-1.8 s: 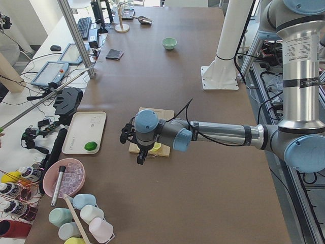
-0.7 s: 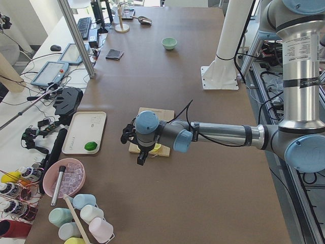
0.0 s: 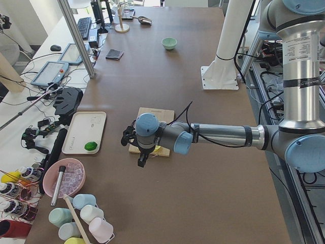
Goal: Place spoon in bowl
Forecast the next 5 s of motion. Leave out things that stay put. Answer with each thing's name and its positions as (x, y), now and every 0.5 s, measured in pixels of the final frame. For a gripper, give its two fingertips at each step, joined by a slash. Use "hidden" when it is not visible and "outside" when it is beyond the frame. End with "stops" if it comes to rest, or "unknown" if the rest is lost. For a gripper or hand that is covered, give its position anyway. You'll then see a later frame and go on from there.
green bowl: (169, 43) (169, 43) (169, 43) (169, 43) (169, 43) (169, 43) (169, 43) (169, 43) (168, 44) (166, 49) (166, 57)
robot's left gripper: (143, 163)/(150, 147) (144, 164)/(150, 148) (143, 165)/(150, 148) (143, 162)/(149, 145) (144, 144)/(149, 129) (146, 128)/(149, 115) (148, 124)/(150, 112) (147, 125)/(150, 113) (147, 126)/(149, 114) (149, 125)/(151, 116) (150, 124)/(151, 120)
robot's right gripper: (162, 6)/(161, 2) (162, 7)/(161, 3) (162, 7)/(162, 4) (163, 8)/(162, 4) (163, 11)/(161, 8) (162, 24)/(162, 20) (165, 35)/(164, 31) (168, 40)/(167, 37) (168, 40)/(168, 40) (165, 44)/(165, 44) (164, 53)/(164, 53)

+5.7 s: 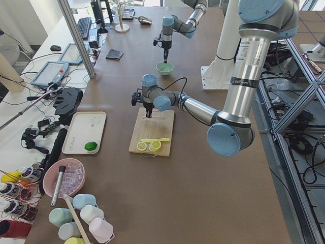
white spoon: (155, 118) (156, 103) (158, 87) (161, 76) (162, 75) stops
robot's left gripper: (150, 119)/(150, 118) (149, 106)/(149, 105) (153, 86)/(153, 85) (156, 75)/(156, 74) (160, 69)/(160, 68) (160, 70)/(160, 66) (149, 83)/(151, 72) (140, 115)/(145, 104) (134, 157)/(143, 143) (143, 176)/(150, 160) (144, 179)/(151, 163)
robot's right gripper: (165, 63)/(165, 63) (167, 66)/(167, 66) (167, 68)/(167, 67) (163, 58)/(164, 54) (163, 48)/(164, 45) (165, 45)/(166, 42) (163, 40)/(164, 37) (160, 28)/(160, 24) (161, 14)/(160, 11) (162, 10)/(161, 6) (162, 9)/(161, 5)

